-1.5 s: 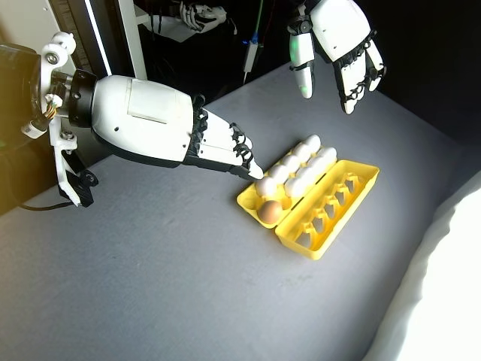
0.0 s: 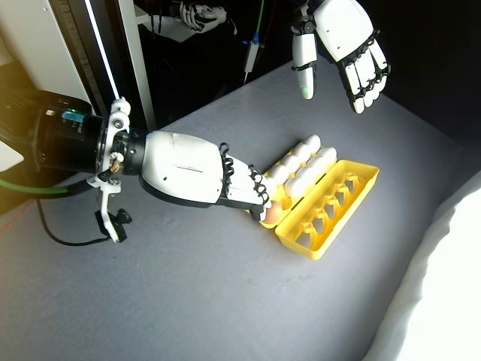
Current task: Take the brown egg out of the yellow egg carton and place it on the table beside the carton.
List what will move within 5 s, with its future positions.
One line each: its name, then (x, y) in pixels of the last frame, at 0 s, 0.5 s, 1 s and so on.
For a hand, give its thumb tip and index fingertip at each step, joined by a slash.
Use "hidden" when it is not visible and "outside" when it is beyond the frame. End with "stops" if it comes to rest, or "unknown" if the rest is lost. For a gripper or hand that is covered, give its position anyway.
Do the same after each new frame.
left robot hand: (234, 188)/(268, 200) (253, 197)/(286, 205) (263, 203)/(296, 208) (262, 206)/(294, 209) (261, 208)/(288, 210) (259, 208)/(281, 210) (258, 208)/(279, 211) (259, 210)/(281, 214) (251, 216)/(273, 221) (229, 216)/(253, 223) (227, 215)/(257, 222)

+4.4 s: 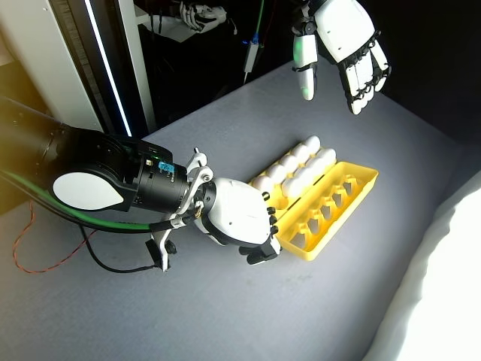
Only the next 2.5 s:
left robot hand: (230, 216)/(252, 223) (227, 215)/(256, 222) (225, 215)/(261, 221) (220, 214)/(259, 222) (210, 213)/(251, 225) (201, 213)/(243, 228)

